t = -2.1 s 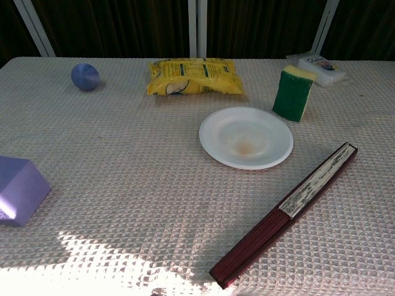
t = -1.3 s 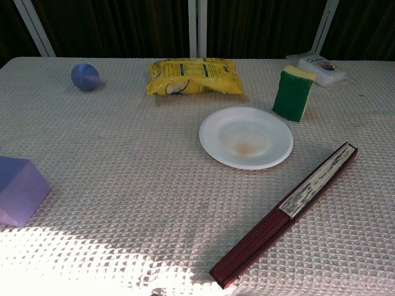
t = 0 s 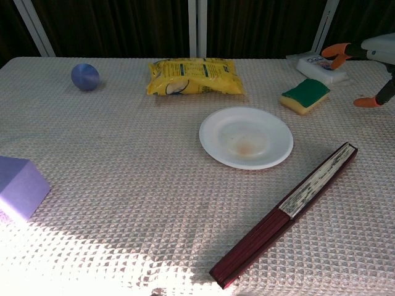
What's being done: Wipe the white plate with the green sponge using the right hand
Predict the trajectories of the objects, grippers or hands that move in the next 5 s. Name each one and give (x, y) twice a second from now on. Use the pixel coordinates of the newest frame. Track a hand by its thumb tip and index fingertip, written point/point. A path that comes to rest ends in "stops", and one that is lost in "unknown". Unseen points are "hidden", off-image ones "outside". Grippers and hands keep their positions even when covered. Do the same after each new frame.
green and yellow sponge: (305, 96) (305, 96) (305, 96) (304, 97) (298, 81) (253, 108) (241, 140) (236, 146) (237, 141) (243, 142) (244, 143)
white plate: (246, 138) (246, 138) (246, 138) (246, 138) (246, 138) (246, 138) (246, 138) (246, 138) (251, 133) (257, 125) (258, 123)
robot hand with orange fingertips: (355, 102)/(322, 54) (342, 103)/(303, 75) (320, 108)/(289, 86) (309, 107)/(286, 91) (298, 91)/(281, 77) (254, 117)/(235, 95) (243, 149)/(222, 130) (238, 156)/(216, 136) (238, 151)/(217, 131) (243, 151)/(224, 134) (244, 153)/(224, 136)

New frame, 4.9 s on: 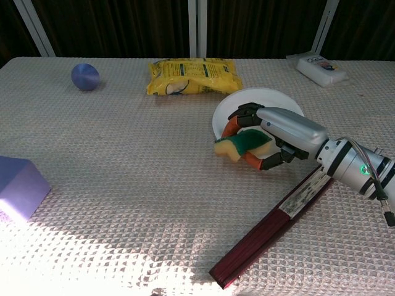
green and yellow sponge: (243, 144) (248, 135) (229, 141) (227, 146) (223, 142) (220, 148) (229, 136) (233, 148) (260, 120) (316, 89) (317, 102)
white plate: (259, 122) (255, 128) (240, 132) (235, 134) (232, 134) (233, 134) (235, 134) (239, 130) (246, 131) stops
robot hand with orange fingertips: (243, 155)/(223, 138) (247, 145)/(227, 126) (228, 151)/(209, 132) (226, 155)/(208, 136) (222, 152)/(203, 133) (220, 160)/(200, 143) (229, 147)/(209, 129) (234, 158)/(214, 142) (259, 131)/(240, 115) (314, 98)/(297, 83) (320, 110)/(298, 71)

